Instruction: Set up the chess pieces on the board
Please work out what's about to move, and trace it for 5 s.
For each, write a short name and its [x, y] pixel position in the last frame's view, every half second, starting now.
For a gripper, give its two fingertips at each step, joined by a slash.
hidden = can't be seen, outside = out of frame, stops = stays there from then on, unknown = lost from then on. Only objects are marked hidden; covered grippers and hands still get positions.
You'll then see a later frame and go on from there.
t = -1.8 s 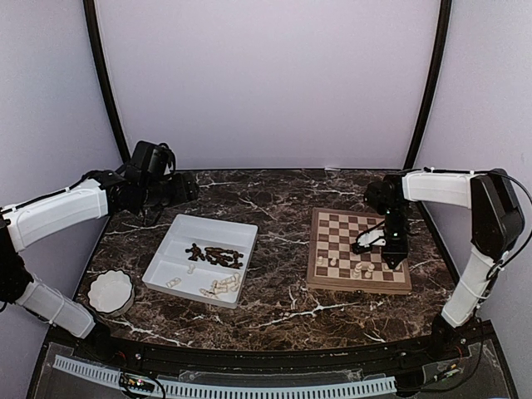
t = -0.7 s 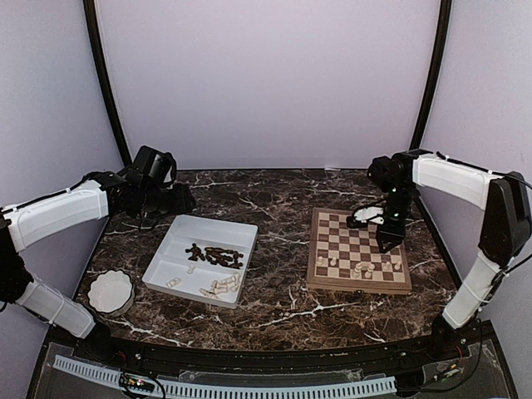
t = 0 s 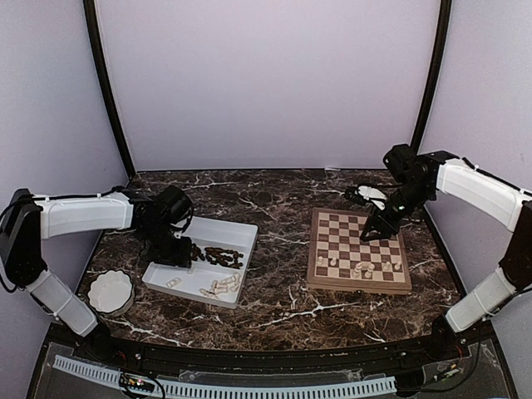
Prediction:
white pawn: [191, 268] [191, 268] hidden [205, 255] [254, 246] [273, 251] hidden hidden [312, 194] stops
robot's left gripper: [175, 263]/[190, 265] [185, 263]/[196, 265] [189, 265]/[196, 267] [197, 255]/[201, 256] [250, 251]/[252, 251] [271, 258]/[271, 257] [274, 261]/[274, 260] [267, 236]/[272, 238] [283, 189]/[294, 199] [296, 189]/[304, 196] [305, 187]/[311, 193]
robot's right gripper: [363, 239]/[366, 230] [360, 240]/[364, 231] [360, 239]/[364, 230] [355, 238]/[357, 228] [302, 240]/[299, 224] [280, 264]/[273, 244] [278, 261]/[275, 253] [296, 232]/[295, 226] [312, 201]/[312, 198] stops

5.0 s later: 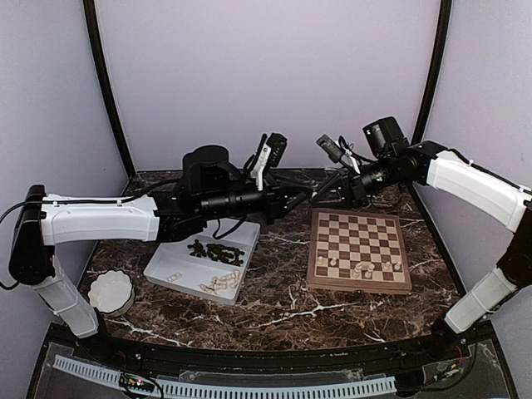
white pawn: [315, 195] hidden hidden [339, 225] hidden hidden hidden hidden hidden [345, 263] [345, 263]
robot's left gripper: [306, 187]/[311, 192] [310, 190]/[315, 195] [318, 183]/[320, 185] [335, 206]/[338, 209] [342, 240]/[344, 243] [348, 256]/[350, 259] [347, 258]/[349, 261] [346, 259]/[348, 263] [348, 253]/[352, 262] [318, 213]/[329, 228] [215, 241]/[225, 248]
robot's right gripper: [312, 203]/[311, 201] [312, 204]/[311, 202] [326, 208]/[326, 199] [398, 225]/[407, 220] [403, 219]/[414, 214] [402, 219]/[413, 215] [402, 220]/[412, 216] [401, 220]/[412, 216] [400, 221]/[411, 216] [400, 221]/[411, 216] [399, 226]/[409, 221]

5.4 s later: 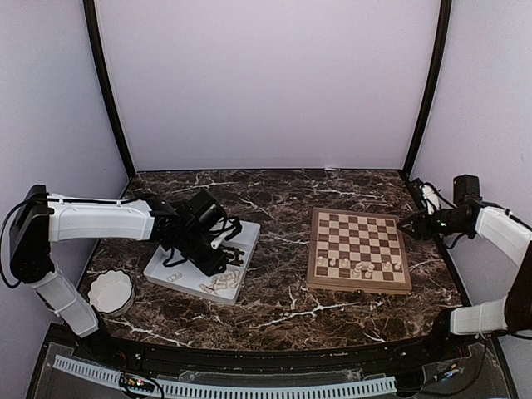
white knight: [226, 278] [226, 278] [226, 278] [228, 278] [230, 276] [232, 274] [239, 264] [229, 265] [229, 260] [229, 257] [229, 262]
robot's left gripper: [217, 264]/[224, 270] [224, 273]/[232, 280] [227, 274]/[230, 277] [223, 262]/[228, 268] [222, 275]/[228, 284] [226, 276]/[228, 278] [229, 266]/[231, 268] [218, 276]/[220, 278] [223, 265]/[225, 267] stops
robot's right gripper: [399, 226]/[408, 220] [399, 224]/[408, 219] [398, 225]/[407, 220] [369, 217]/[375, 209] [360, 224]/[364, 215] [357, 226]/[362, 216] [316, 252]/[314, 236] [264, 249]/[265, 234] [240, 265]/[244, 254] [231, 263]/[236, 254] [242, 265]/[245, 252]

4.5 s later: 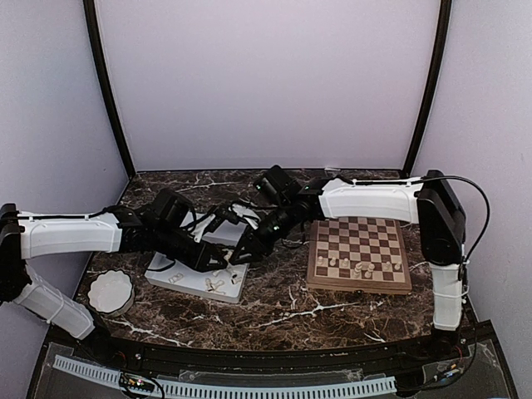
white knight: [229, 257] [229, 262] [233, 270] hidden hidden hidden [238, 238] [235, 233] [234, 232] [237, 231] [272, 226]
white rook: [236, 280] [231, 275] hidden hidden hidden hidden [228, 273] stops
robot's left gripper: [224, 265]/[226, 265] [222, 267]/[225, 268] [229, 278]/[231, 279] [231, 278]/[233, 279] [222, 275]/[226, 277] [216, 259]/[223, 260] [219, 229]/[226, 227] [222, 229]/[230, 224] [229, 230]/[234, 226] [232, 230]/[234, 228] [262, 205]/[264, 206]
robot's right gripper: [231, 263]/[236, 254] [244, 265]/[245, 252] [250, 273]/[244, 254] [244, 284]/[237, 267] [236, 271]/[234, 265] [234, 260]/[233, 254] [243, 243]/[244, 238] [238, 238]/[240, 234] [238, 237]/[240, 233] [238, 237]/[240, 233] [338, 209]/[344, 201]

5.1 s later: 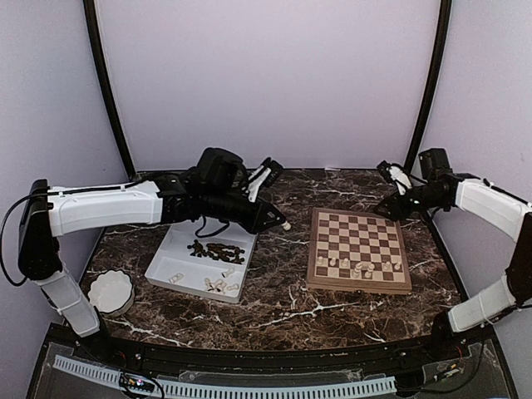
white knight: [284, 224] [314, 247] hidden hidden hidden hidden hidden [333, 268] stops
robot's left gripper: [280, 217]/[282, 219] [325, 245]/[327, 248] [335, 266]/[337, 269] [337, 263]/[339, 266] [336, 266]/[337, 269] [334, 262]/[337, 270] [332, 255]/[337, 266] [248, 236]/[256, 245] [225, 270]/[229, 276] stops
robot's right gripper: [374, 210]/[382, 204] [400, 210]/[413, 204] [399, 208]/[412, 202] [397, 211]/[410, 205] stops

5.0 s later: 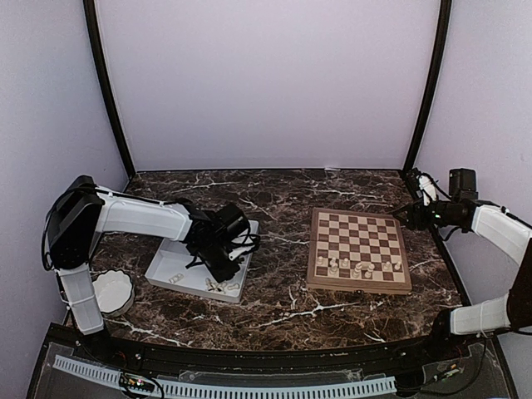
white rook: hidden hidden hidden [249, 234] [265, 238] hidden hidden [282, 248] [314, 257] [319, 267] [320, 268]
robot's left gripper: [226, 272]/[230, 277] [226, 274]/[230, 279] [227, 246]/[230, 251] [247, 236]/[250, 241] [262, 240]/[264, 246] [262, 239]/[265, 245] [262, 239]/[264, 245] [242, 228]/[252, 243] [227, 220]/[240, 233] stops
robot's right gripper: [394, 213]/[406, 207] [393, 214]/[405, 208] [366, 206]/[373, 199] [297, 215]/[297, 207] [269, 232]/[269, 229] [265, 237]/[265, 236] [265, 237]/[265, 237] [287, 242]/[288, 240] [316, 257]/[317, 254] [319, 264]/[320, 260] [320, 267]/[321, 264]

